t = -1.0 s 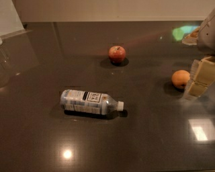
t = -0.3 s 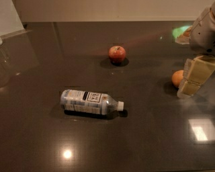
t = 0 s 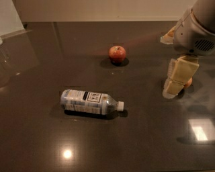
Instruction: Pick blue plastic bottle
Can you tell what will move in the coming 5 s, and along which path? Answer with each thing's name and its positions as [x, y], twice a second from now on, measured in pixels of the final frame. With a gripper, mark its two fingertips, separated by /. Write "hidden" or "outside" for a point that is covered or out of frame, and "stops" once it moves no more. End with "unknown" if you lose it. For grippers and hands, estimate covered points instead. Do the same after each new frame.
blue-labelled plastic bottle: [90, 102] [90, 102] [90, 102] [90, 102] [90, 102] [90, 102] [90, 101] [92, 95] [94, 84] [94, 72] [94, 59]
robot gripper: [167, 96]/[162, 40] [140, 99]/[136, 45] [114, 105]/[115, 52] [103, 114]/[106, 62] [93, 123]/[98, 73] [90, 121]/[95, 81] [91, 113]/[94, 91] [94, 107]/[96, 85] [98, 96]/[100, 74] [99, 85]/[100, 62] [100, 73]/[101, 50]

